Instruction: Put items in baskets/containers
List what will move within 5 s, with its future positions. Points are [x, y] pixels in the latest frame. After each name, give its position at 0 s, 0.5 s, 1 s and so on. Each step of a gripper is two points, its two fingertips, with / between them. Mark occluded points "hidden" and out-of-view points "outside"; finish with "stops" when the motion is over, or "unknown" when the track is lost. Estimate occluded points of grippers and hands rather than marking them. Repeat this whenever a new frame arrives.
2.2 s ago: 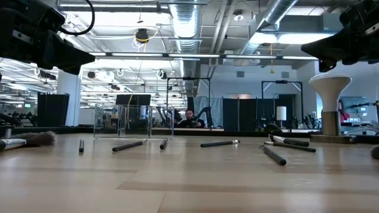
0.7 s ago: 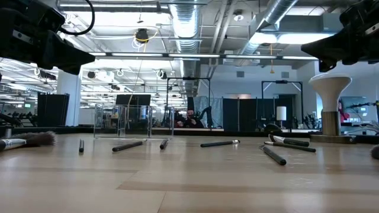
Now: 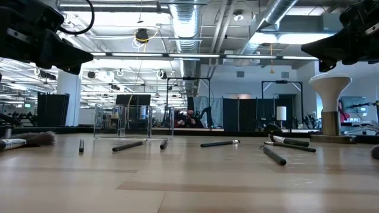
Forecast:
robot's left gripper: [90, 57]/[90, 57] [90, 56]/[90, 56] [91, 5]/[91, 5] [113, 14]/[113, 10] [132, 41]/[132, 36] [119, 80]/[118, 73] [110, 69]/[108, 59] [107, 65]/[105, 56] [108, 65]/[105, 57] [110, 66]/[108, 58] [114, 67]/[113, 59]
robot's right gripper: [301, 49]/[301, 49] [301, 49]/[301, 49] [301, 49]/[301, 49] [301, 49]/[301, 49] [301, 49]/[301, 49] [301, 49]/[301, 49] [301, 49]/[301, 49] [301, 49]/[301, 49] [301, 47]/[300, 47] outside/[309, 0] outside

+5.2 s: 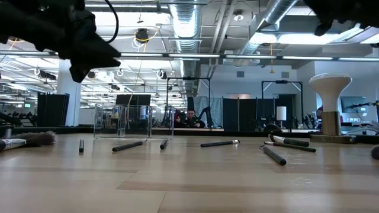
thin black makeup brush: [290, 146] [290, 146] [292, 146] [298, 146] [303, 146] [298, 137] [282, 125] [203, 61] [163, 76] [154, 100] [156, 107]
robot's left gripper: [120, 63]/[120, 55] [126, 57]/[126, 51] stops
robot's right gripper: outside [260, 23]/[259, 27] [261, 62]/[259, 65] [271, 109]/[267, 111] [268, 146]/[273, 145] [265, 154]/[265, 153] [238, 113]/[238, 113] [193, 16]/[193, 16] [147, 57]/[147, 57] [142, 75]/[143, 75] [142, 56]/[144, 58]

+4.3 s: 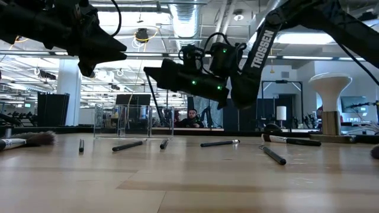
thin black makeup brush: [154, 98] [155, 105] [157, 112] stops
thick makeup brush with silver ferrule: [291, 141] [291, 141] [291, 141] [291, 141] [291, 141] [291, 141] [291, 141] [291, 141] [268, 124] [202, 31] [170, 40]
robot's left gripper: [126, 56]/[125, 49] [126, 56]/[125, 49] [125, 56]/[125, 49] [125, 56]/[125, 49] [124, 59]/[123, 52] [132, 82]/[133, 76] [125, 84]/[126, 78] [125, 84]/[126, 77] [125, 83]/[127, 76] [127, 81]/[128, 75] [119, 59]/[119, 50]
robot's right gripper: [144, 70]/[144, 70] [142, 69]/[144, 70] [155, 63]/[157, 65] [244, 88]/[247, 88] [274, 123]/[276, 116] [274, 121]/[277, 116] [270, 136]/[275, 132] [269, 144]/[273, 141] [257, 132]/[257, 131] outside [157, 38]/[157, 38]

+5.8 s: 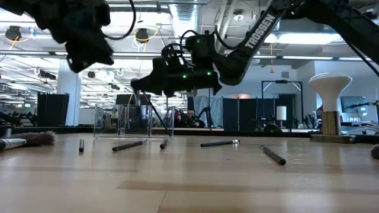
thick makeup brush with silver ferrule: [137, 102] [131, 114] stops
slim fine-tipped black makeup brush: [81, 146] [81, 146] [81, 146] [95, 145] [103, 143] [105, 143] [106, 143] [108, 143] [108, 143] [108, 143] [112, 140]
black makeup brush: [130, 146] [130, 146] [130, 146] [131, 145] [169, 145] [171, 145] stops
black makeup brush: [164, 144] [164, 144] [164, 144] [164, 144] [176, 143] stops
robot's left gripper: [112, 63]/[111, 54] [89, 108]/[83, 104] [85, 138]/[75, 138] [83, 150]/[73, 151] [73, 150]/[72, 150] [83, 141]/[82, 141] [88, 138]/[88, 138] [96, 130]/[89, 129] [101, 149]/[96, 150] [94, 155]/[93, 155] [99, 141]/[98, 141]
robot's right gripper: [130, 84]/[131, 85] [127, 72]/[129, 74] [164, 10]/[164, 15] outside [164, 10]/[163, 16] [127, 113]/[129, 116] [106, 146]/[109, 147] [110, 149]/[113, 150] [110, 150]/[113, 150] [111, 147]/[114, 148] [115, 146]/[118, 146]

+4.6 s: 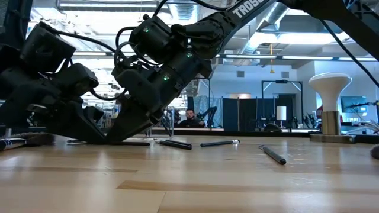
slim fine-tipped black makeup brush: [108, 143] [112, 140] [115, 138] [123, 121] [145, 77] [167, 34] [158, 39] [150, 43] [141, 47] [140, 50] [137, 58]
robot's left gripper: [94, 154]/[94, 154] [103, 138]/[102, 138] [110, 138]/[109, 138] [120, 103]/[115, 100] [114, 24]/[108, 18] [126, 44]/[124, 40] [134, 50]/[132, 46] [134, 34]/[132, 27] [133, 29]/[133, 28] [134, 32]/[134, 31] [131, 43]/[131, 43]
robot's right gripper: [112, 145]/[115, 146] [115, 146]/[118, 146] [116, 146]/[117, 146] [119, 141]/[120, 141] [144, 58]/[144, 58] [159, 31]/[159, 32] [136, 43]/[136, 44] [136, 46]/[136, 46] [136, 46]/[136, 47] [141, 51]/[141, 55] [162, 68]/[163, 73]

